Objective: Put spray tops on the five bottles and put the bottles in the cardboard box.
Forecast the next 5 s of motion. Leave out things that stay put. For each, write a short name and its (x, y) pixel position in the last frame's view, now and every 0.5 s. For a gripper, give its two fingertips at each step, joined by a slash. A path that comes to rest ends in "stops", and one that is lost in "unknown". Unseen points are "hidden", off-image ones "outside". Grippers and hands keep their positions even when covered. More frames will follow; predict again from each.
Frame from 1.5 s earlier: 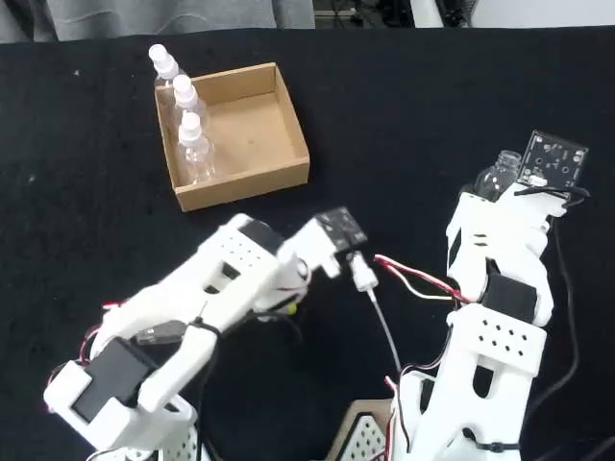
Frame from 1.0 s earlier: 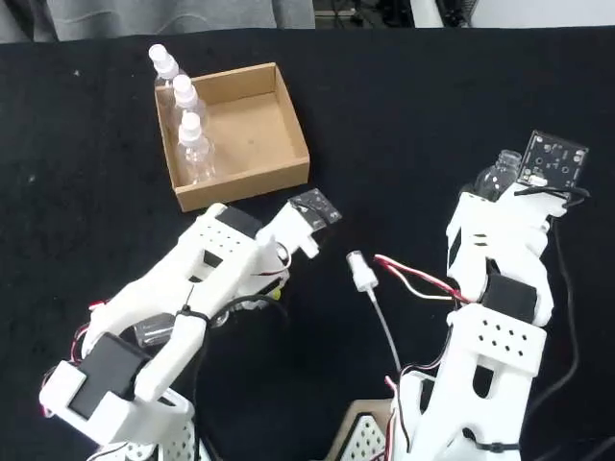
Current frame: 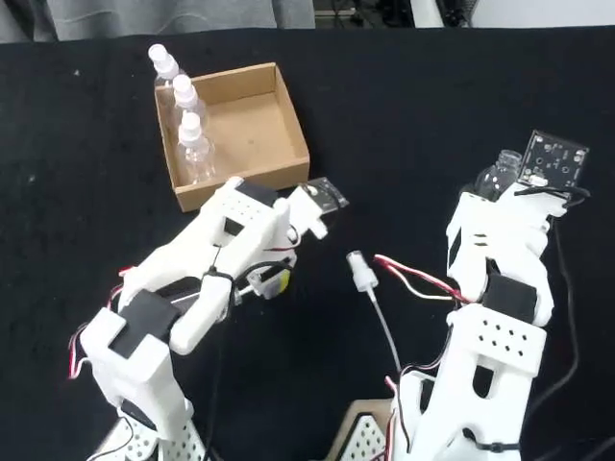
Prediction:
white spray top: (247, 287) (248, 281) (250, 275) (252, 269) (271, 232) (278, 217) (273, 206) (247, 186) (218, 185) (202, 181) (186, 177)
clear plastic bottle: (492, 195) (492, 195) (492, 195) (492, 195) (492, 195) (492, 195) (492, 195) (472, 190) (435, 187) (393, 188) (359, 194)
left gripper: (269, 273)/(279, 290) (271, 266)/(282, 281) (274, 259)/(285, 272) (276, 252)/(287, 263) (288, 217)/(302, 228) (296, 195)/(310, 205) (289, 182)/(305, 189) (252, 162)/(272, 164) (214, 163)/(237, 163) (187, 161)/(215, 158) (170, 158)/(199, 154)
right gripper: (468, 185)/(514, 193) (468, 185)/(514, 193) (468, 185)/(514, 193) (468, 185)/(514, 193) (468, 185)/(514, 193) (468, 185)/(514, 193) (468, 185)/(514, 193) (449, 182)/(495, 188) (411, 182)/(457, 183) (368, 187)/(415, 182) (334, 197)/(379, 187)

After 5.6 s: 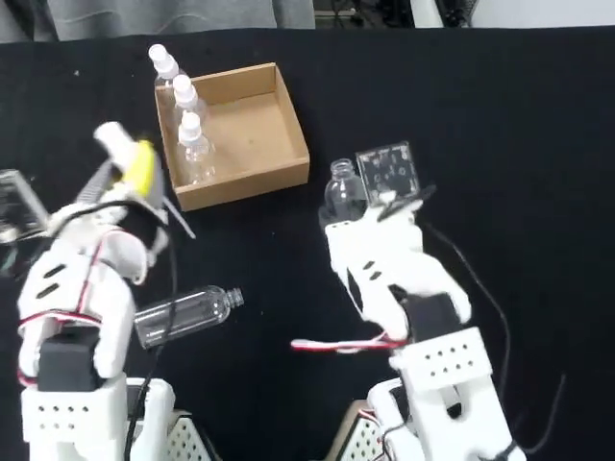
white spray top: (139, 170) (105, 170) (104, 171) (118, 173) (133, 175) (144, 178) (154, 181) (151, 183) (135, 185) (131, 194) (151, 198)
clear plastic bottle: (348, 202) (316, 226) (283, 242) (273, 252) (263, 261) (260, 262) (257, 262) stops
left gripper: (115, 156)/(145, 141) (80, 158)/(100, 139) (77, 161)/(94, 138) (90, 164)/(110, 142) (103, 167)/(126, 146) (114, 169)/(138, 150) (125, 172)/(150, 153) (122, 175)/(149, 155) (104, 180)/(133, 158) (99, 188)/(130, 167) (118, 189)/(151, 171)
right gripper: (321, 207)/(366, 194) (290, 233)/(332, 213) (258, 255)/(296, 226) (248, 264)/(284, 232) (238, 274)/(272, 238) (234, 274)/(267, 237) (231, 273)/(264, 234) (230, 272)/(262, 233) (230, 272)/(262, 233) (229, 271)/(262, 232) (227, 267)/(259, 229)

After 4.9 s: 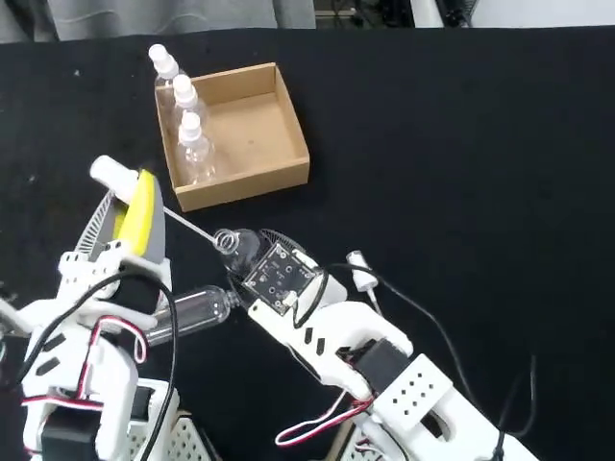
white spray top: (146, 197) (170, 203) (176, 207) (182, 212) (190, 217) (213, 235) (232, 245) stops
left gripper: (112, 188)/(145, 170) (140, 191)/(173, 175) (144, 191)/(177, 178) (151, 193)/(183, 182) (160, 197)/(190, 187) (180, 214)/(221, 210) (193, 221)/(238, 224) (177, 219)/(224, 218) (160, 218)/(209, 212) (144, 216)/(195, 206) (136, 214)/(185, 202)

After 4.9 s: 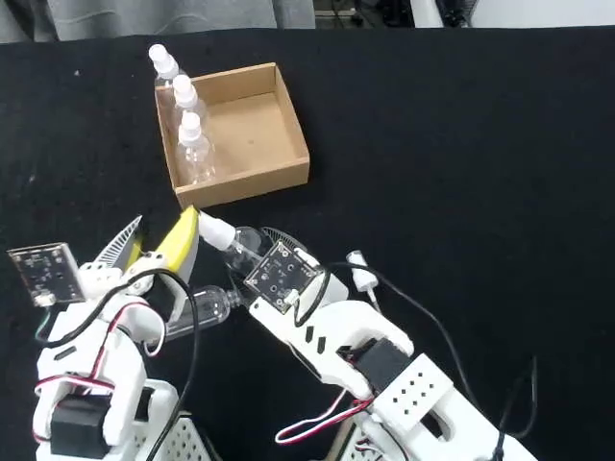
white spray top: (234, 243) (234, 243) (234, 243) (235, 244) (236, 245) (238, 241) (241, 237) (251, 244) (260, 255) (274, 249) (294, 235)
clear plastic bottle: (258, 257) (258, 257) (258, 257) (258, 257) (258, 257) (259, 253) (262, 247) (262, 247) (261, 253) (275, 247) (294, 233)
left gripper: (142, 215)/(192, 205) (110, 209)/(159, 190) (127, 207)/(174, 191) (138, 205)/(187, 193) (142, 203)/(192, 193) (119, 203)/(167, 186) (129, 203)/(177, 188) (177, 206)/(228, 206) (187, 209)/(238, 211) (149, 197)/(200, 193) (113, 200)/(160, 187)
right gripper: (228, 265)/(260, 227) (228, 265)/(260, 227) (228, 265)/(260, 227) (228, 265)/(260, 227) (228, 265)/(260, 227) (227, 261)/(261, 221) (228, 257)/(264, 214) (231, 260)/(266, 216) (234, 266)/(268, 222) (249, 258)/(284, 218) (268, 243)/(307, 207)

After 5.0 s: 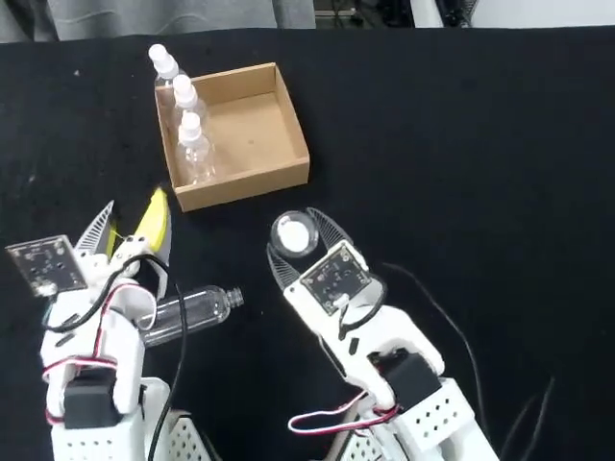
white spray top: (294, 235) (306, 229) (310, 227) (317, 222) (326, 200) (301, 157) (276, 115) (253, 78) (243, 66) (243, 73) (256, 69)
clear plastic bottle: (294, 233) (307, 229) (311, 227) (317, 221) (321, 193) (299, 162) (278, 130) (259, 102) (250, 91) (250, 96) (260, 91)
left gripper: (113, 200)/(160, 187) (127, 213)/(151, 205) (127, 215)/(142, 211) (126, 218)/(134, 216) (121, 220)/(128, 218) (118, 221)/(126, 218) (115, 221)/(123, 219) (113, 224)/(122, 221) (116, 236)/(124, 234) stops
right gripper: (268, 243)/(307, 207) (279, 235)/(320, 202) (283, 234)/(326, 201) (289, 228)/(333, 195) (291, 204)/(341, 168) (274, 168)/(318, 140) (256, 132)/(296, 113) (240, 101)/(277, 88) (230, 89)/(267, 78) (230, 95)/(266, 85) (239, 85)/(277, 77)

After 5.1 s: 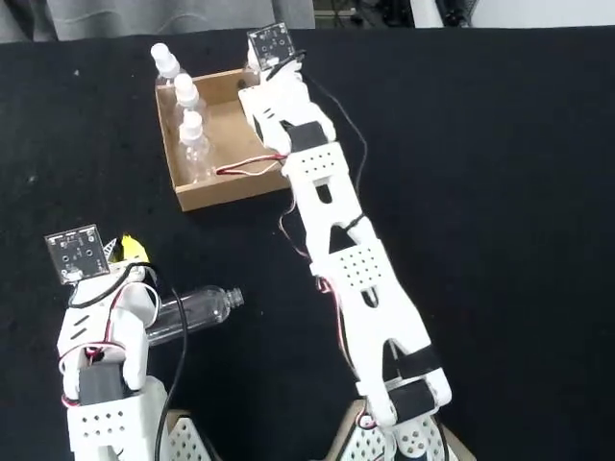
white spray top: (258, 68) (264, 64) (265, 54) (262, 58) (261, 58) (261, 58) hidden hidden (261, 58) stops
left gripper: (116, 237)/(124, 234) (116, 237)/(124, 234) (116, 237)/(124, 234) (116, 237)/(124, 234) (115, 237)/(123, 235) (110, 238)/(118, 235) (103, 238)/(112, 235) (100, 238)/(109, 234) (94, 240)/(102, 236) (64, 244)/(72, 240) (22, 275)/(31, 269)
right gripper: (241, 84)/(279, 76) (245, 90)/(283, 82) (245, 99)/(286, 86) (247, 107)/(295, 93) (250, 105)/(298, 93) (253, 99)/(302, 87) (243, 93)/(293, 79) (228, 110)/(279, 90) (226, 166)/(276, 138) (212, 240)/(252, 205) (189, 282)/(221, 241)

